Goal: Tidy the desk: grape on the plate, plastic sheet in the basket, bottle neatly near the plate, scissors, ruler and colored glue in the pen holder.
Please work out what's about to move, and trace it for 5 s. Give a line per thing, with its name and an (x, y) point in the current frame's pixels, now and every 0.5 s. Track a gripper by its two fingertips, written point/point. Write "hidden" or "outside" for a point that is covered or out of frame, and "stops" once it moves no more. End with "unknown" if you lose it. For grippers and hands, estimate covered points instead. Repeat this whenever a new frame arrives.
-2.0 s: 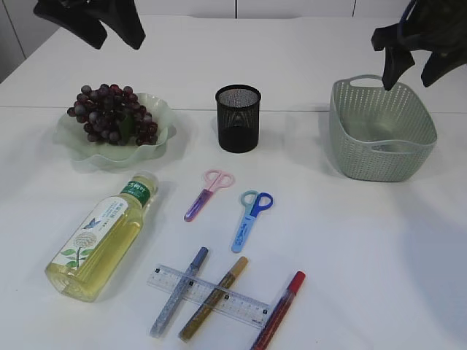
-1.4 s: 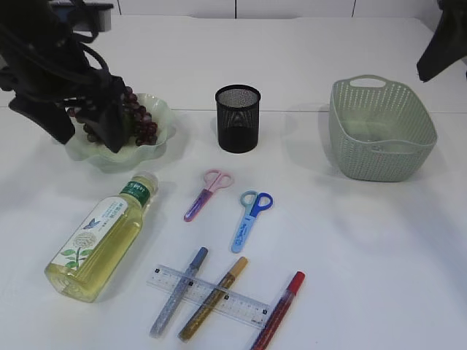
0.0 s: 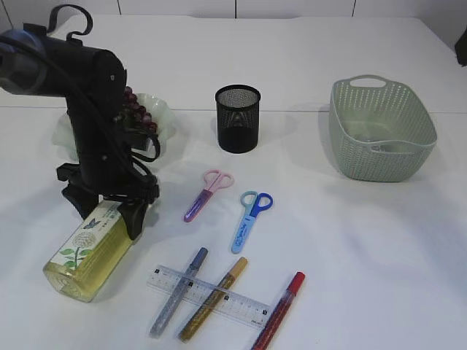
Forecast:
bottle of yellow tea: (101, 238) (104, 234) (105, 233) (106, 231) (85, 238) (67, 226) (50, 173) (38, 133) (39, 121) (55, 133) (92, 152)
robot's left gripper: (98, 223)/(133, 233) (110, 216)/(140, 224) (112, 216)/(138, 223) (113, 213)/(139, 220) (90, 224)/(118, 232) (70, 209)/(100, 214) (46, 146)/(78, 148) (24, 116)/(57, 116) (4, 81)/(38, 81) (47, 118)/(78, 119) (85, 139)/(111, 141)
robot's right gripper: (463, 55)/outside (465, 55)/outside outside outside outside outside outside outside outside outside outside

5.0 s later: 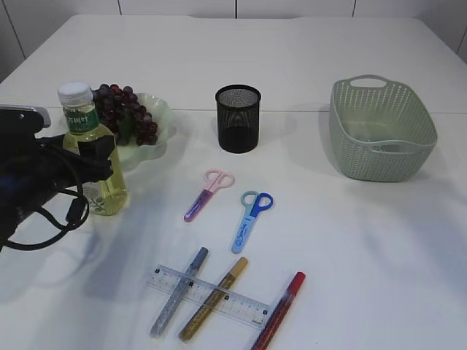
robot's left gripper: (85, 140)/(112, 142) (90, 140)/(117, 142) (86, 138)/(121, 143) (76, 108)/(113, 114) (52, 61)/(93, 66) (31, 66)/(71, 69) outside/(4, 125) outside outside outside outside
robot's right gripper: outside outside outside outside outside outside outside (443, 60)/outside (349, 152)/(398, 160) (270, 191)/(314, 195) (240, 205)/(280, 212)

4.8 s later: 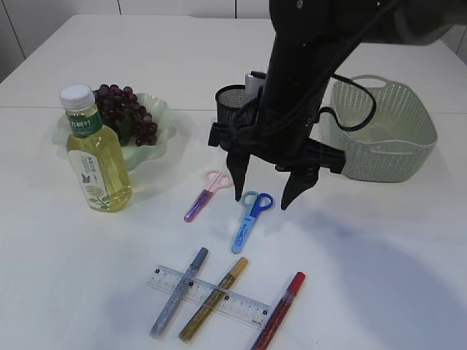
robot's right gripper: (240, 195)/(280, 203) (242, 204)/(281, 212) (239, 198)/(277, 208) (237, 202)/(270, 210) (235, 215)/(267, 221) (238, 217)/(269, 222) (234, 215)/(264, 221) (229, 229)/(260, 234) (231, 231)/(262, 236) (231, 230)/(262, 235) (236, 227)/(266, 231)

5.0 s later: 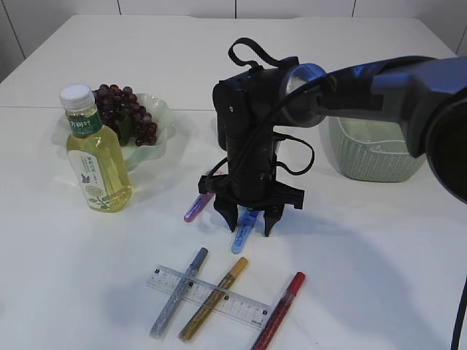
blue scissors: (250, 217) (250, 217) (249, 217) (250, 219) (251, 220) (248, 214) (246, 190) (238, 161) (228, 110) (225, 46) (236, 26)
robot's right gripper: (236, 227)/(266, 231) (235, 227)/(266, 231) (243, 227)/(255, 229) (244, 229)/(256, 230) (248, 234)/(259, 232) (246, 230)/(257, 226) (250, 209)/(260, 205) (242, 184)/(252, 179) (226, 129)/(236, 124) (227, 51)/(237, 47) (233, 44)/(242, 40)

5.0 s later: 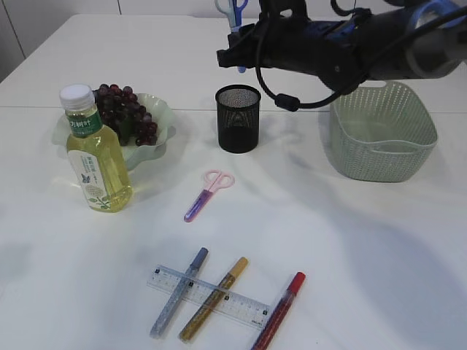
blue scissors: (236, 26) (228, 43) (229, 59) (233, 66) (233, 66) (233, 74) (233, 77) (236, 91) (244, 113) stops
robot's right gripper: (233, 44)/(242, 40) (226, 56)/(235, 52) (227, 72)/(235, 68) (230, 78)/(238, 74) (231, 77)/(239, 73) (231, 84)/(239, 80) (231, 87)/(239, 83) (231, 90)/(241, 85) (233, 92)/(245, 87) (254, 73)/(268, 70) (287, 73)/(305, 73)

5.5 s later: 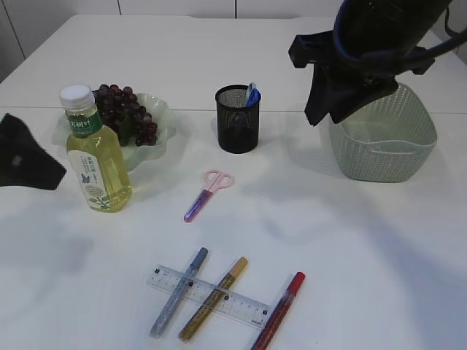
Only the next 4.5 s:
robot's left gripper: (27, 164)/(57, 177) (101, 152)/(127, 161) (144, 158)/(170, 163) (172, 157)/(196, 161) (193, 169)/(216, 174) (192, 187)/(214, 193) (190, 192)/(211, 199) (195, 184)/(216, 190) (194, 187)/(214, 193) (194, 191)/(214, 197)
robot's right gripper: (310, 118)/(331, 118) (311, 119)/(334, 119) (351, 114)/(372, 108) (372, 108)/(393, 103) stops

